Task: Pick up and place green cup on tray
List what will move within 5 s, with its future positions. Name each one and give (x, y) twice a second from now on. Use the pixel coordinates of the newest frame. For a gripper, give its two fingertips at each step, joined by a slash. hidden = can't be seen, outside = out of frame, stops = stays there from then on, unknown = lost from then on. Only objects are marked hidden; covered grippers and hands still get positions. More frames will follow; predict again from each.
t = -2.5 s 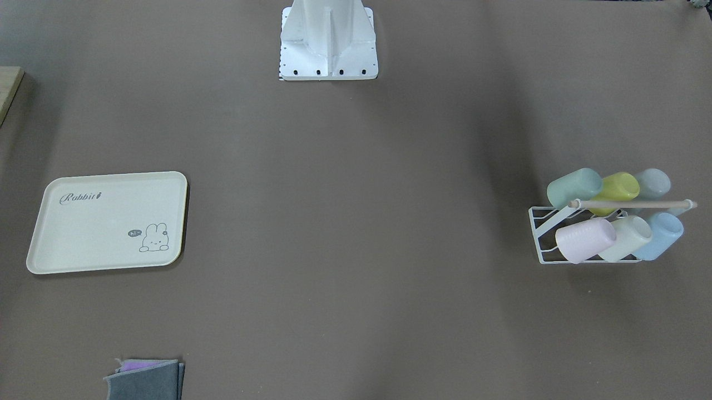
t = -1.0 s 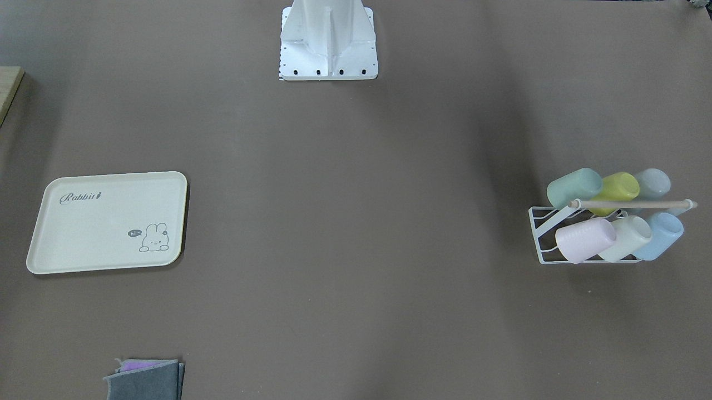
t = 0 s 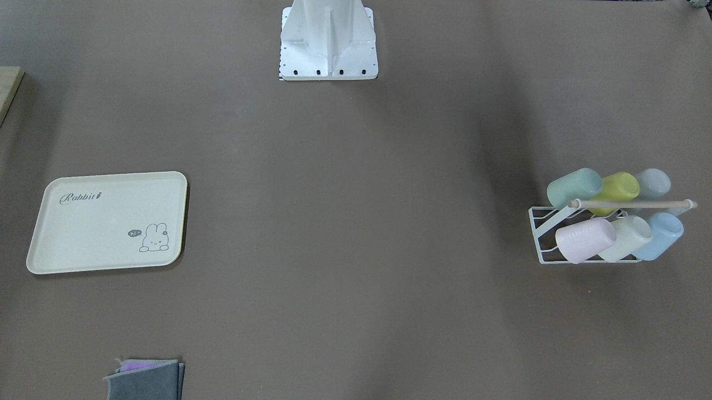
robot's left gripper: outside outside outside outside outside outside outside/(680, 81) (706, 77)/(653, 66) (669, 75)/(621, 62) (627, 85)/(583, 66) (590, 95)/(552, 74)
robot's right gripper: outside outside outside outside outside outside outside (22, 200)/outside (34, 224)/outside (42, 232)/(15, 240) (52, 237)/(27, 244)

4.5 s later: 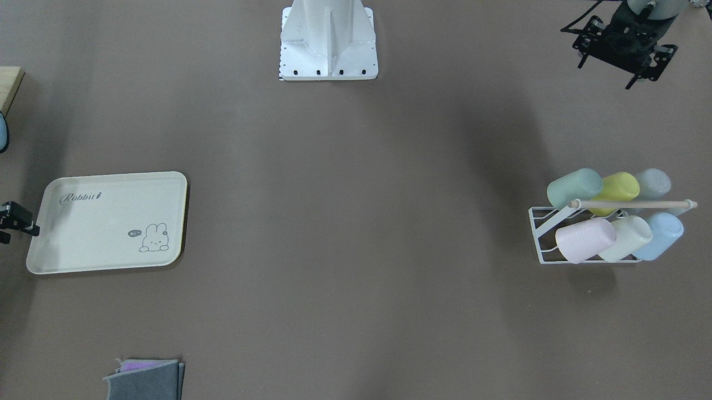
white rabbit tray: (110, 221) (110, 221) (110, 221) (113, 220) (114, 220) (118, 217) (121, 214) (178, 207) (258, 199) (323, 191) (338, 185)
robot's left gripper: (625, 85)/(582, 66) (588, 95)/(551, 74) (543, 93)/(514, 74) (540, 96)/(522, 81) (541, 100)/(548, 93) (554, 112)/(573, 105) (554, 124)/(578, 117) (552, 139)/(578, 132) (556, 162)/(583, 151) (554, 172)/(582, 159) (559, 177)/(588, 162)
robot's right gripper: (42, 233)/(16, 241) (52, 237)/(27, 244) (51, 238)/(36, 243) (48, 240)/(41, 242) (49, 240)/(43, 242) (49, 240)/(44, 242) (50, 241)/(48, 242) (78, 244)/(76, 245) (180, 234)/(178, 234) (262, 201)/(260, 202) (287, 192)/(285, 193)

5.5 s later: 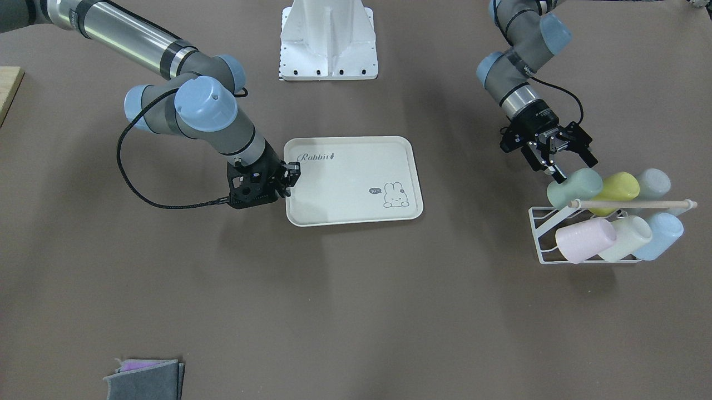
green cup: (574, 188) (574, 188) (574, 188) (574, 188) (575, 188) (576, 189) (577, 189) (573, 188) (577, 185) (588, 175) (606, 159)
robot's left gripper: (566, 181)/(595, 166) (564, 187)/(593, 171) (567, 189)/(596, 174) (570, 193)/(598, 177) (572, 194)/(599, 178) (576, 195)/(597, 182) (574, 195)/(594, 184) (572, 193)/(593, 183) (574, 190)/(596, 180) (581, 185)/(603, 175) (590, 175)/(612, 167)
robot's right gripper: (291, 191)/(287, 192) (289, 194)/(265, 199) (257, 203)/(218, 209) (161, 206)/(116, 216) (59, 180)/(7, 184) outside outside outside outside outside outside

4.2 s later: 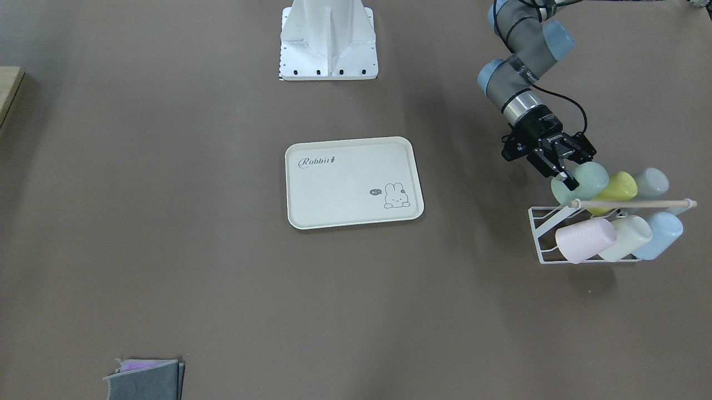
green cup: (580, 183) (597, 167) (614, 151) (632, 135) (628, 114) (599, 124) (537, 142) (472, 133) (407, 123) (375, 133) (352, 149)
robot's left gripper: (579, 188)/(600, 178) (586, 180)/(607, 171) (602, 169)/(623, 161) (633, 135)/(654, 129) (632, 108)/(656, 105) (589, 132)/(592, 135) (536, 148)/(522, 147) (461, 147)/(444, 144) (421, 136)/(396, 126) (396, 146)/(371, 130) (362, 167)/(339, 149)

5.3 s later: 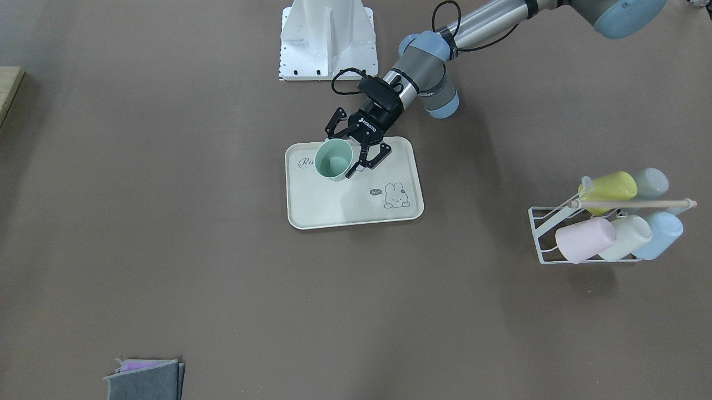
green cup: (336, 160) (340, 167) (344, 169) (348, 170) (352, 171) stops
robot's left gripper: (346, 176)/(323, 158) (348, 182)/(327, 164) (358, 190)/(337, 174) (357, 190)/(336, 174) (367, 182)/(337, 159) (383, 166)/(351, 142) (380, 146)/(346, 124) (368, 132)/(336, 111) (448, 164)/(411, 140) (607, 212)/(558, 192) outside/(681, 203)

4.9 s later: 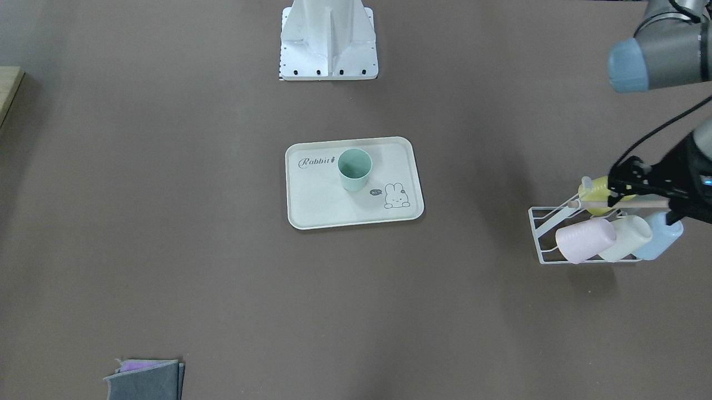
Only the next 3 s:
robot's left gripper: outside/(663, 203) outside outside outside outside outside outside

